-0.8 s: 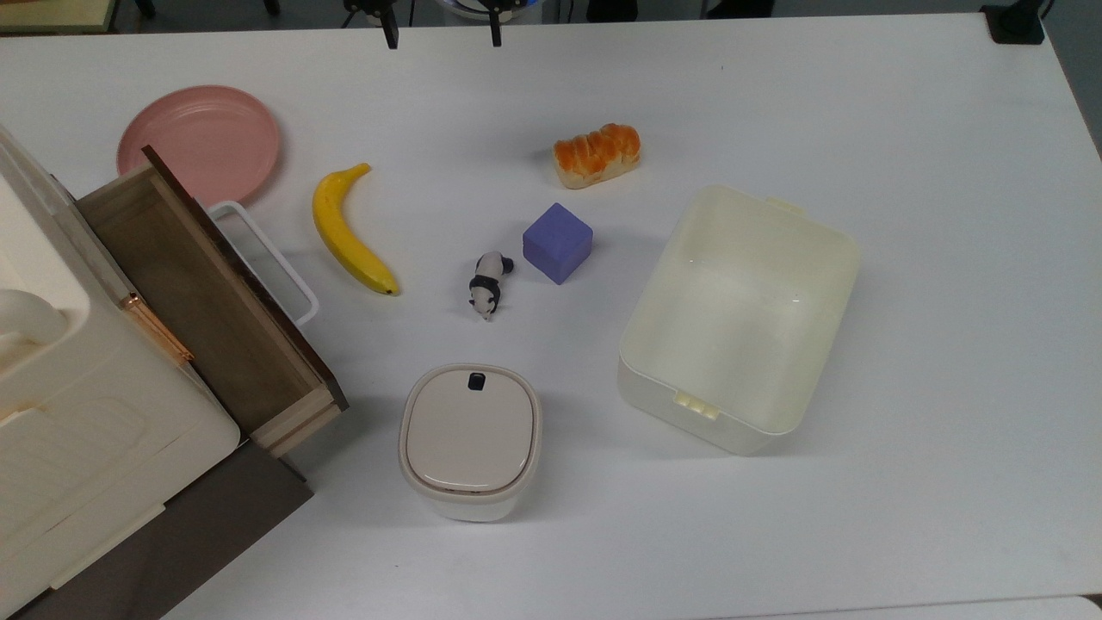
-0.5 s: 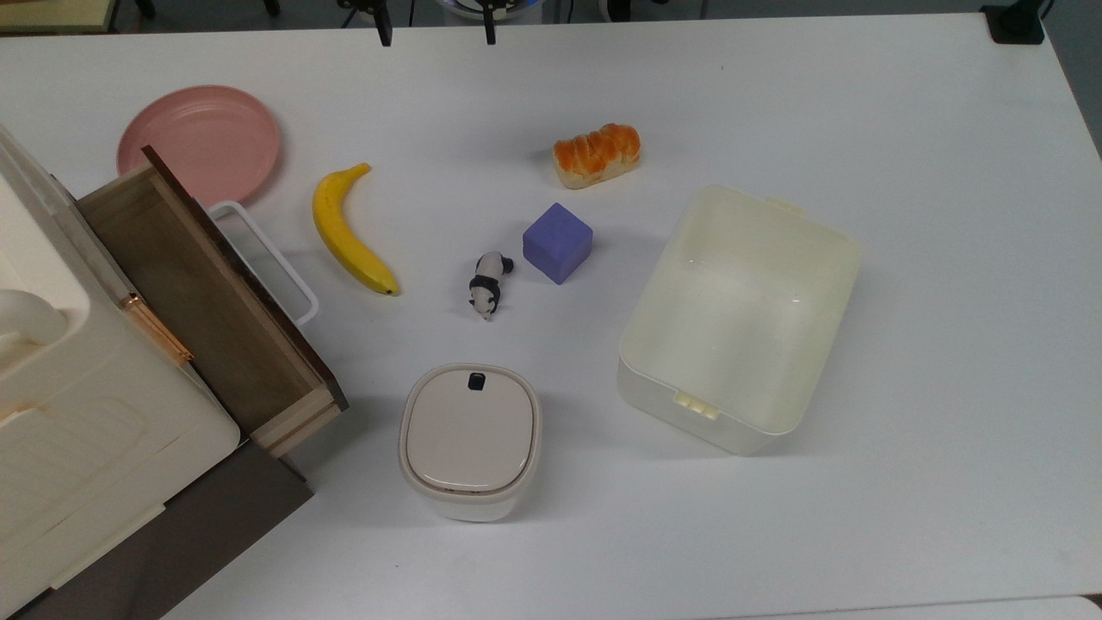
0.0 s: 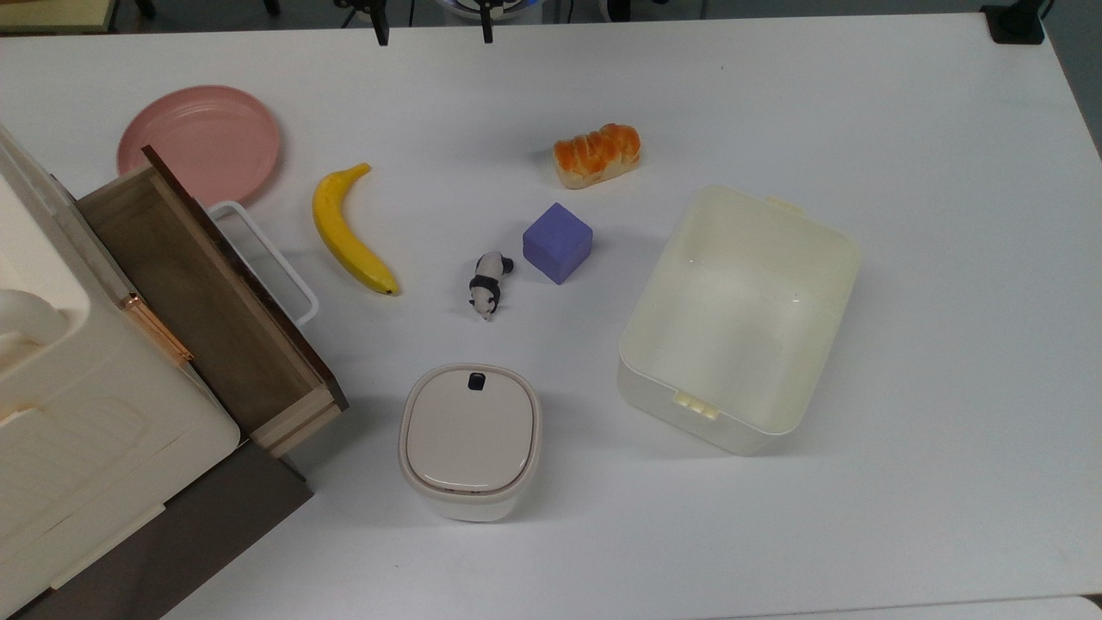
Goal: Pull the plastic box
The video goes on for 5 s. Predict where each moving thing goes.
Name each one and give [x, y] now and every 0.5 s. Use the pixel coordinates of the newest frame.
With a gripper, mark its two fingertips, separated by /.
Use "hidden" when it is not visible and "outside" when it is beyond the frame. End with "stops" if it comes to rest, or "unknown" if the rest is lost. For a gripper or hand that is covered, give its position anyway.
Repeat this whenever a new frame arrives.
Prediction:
translucent cream plastic box: [739, 320] [739, 320] [739, 320] [739, 320] [739, 320] [739, 320] [739, 320] [739, 320] [725, 310] [688, 292] [665, 280]
gripper: [392, 41]/[486, 39] [393, 40]/[487, 37] [396, 54]/[489, 52] [436, 65]/[530, 51] [545, 136]/[608, 83] [666, 251]/[707, 194] [692, 299]/[722, 240] [676, 303]/[705, 245] [658, 276]/[687, 219] [616, 252]/[649, 196] [600, 232]/[635, 178]

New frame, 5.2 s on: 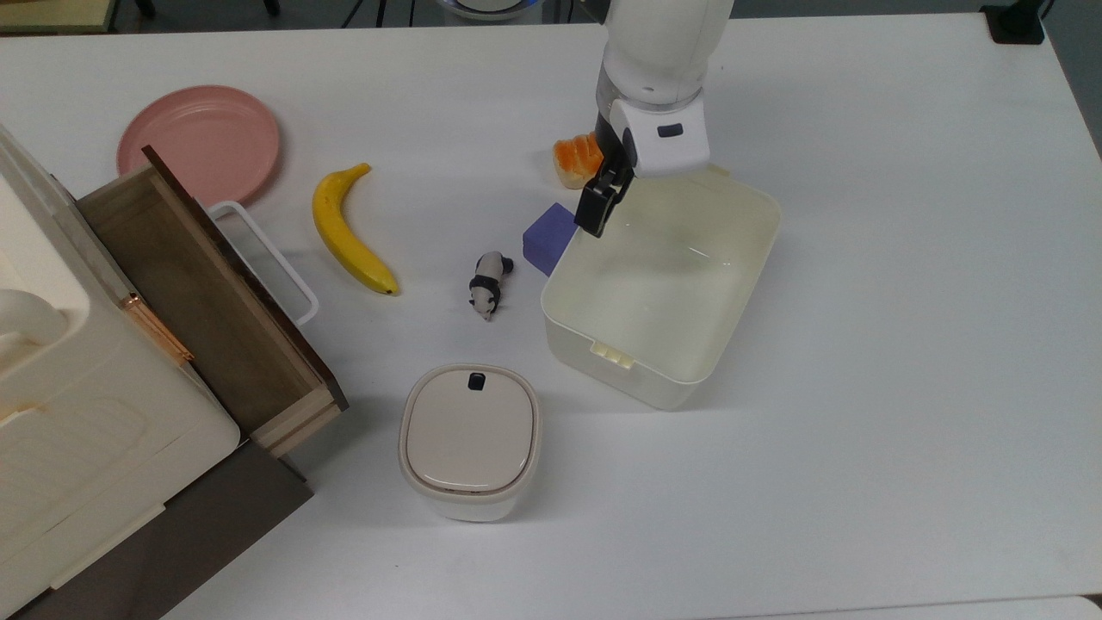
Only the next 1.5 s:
gripper: [595, 229]/[634, 176] [543, 141]/[613, 108] [425, 37]/[519, 37] [397, 35]/[490, 43]

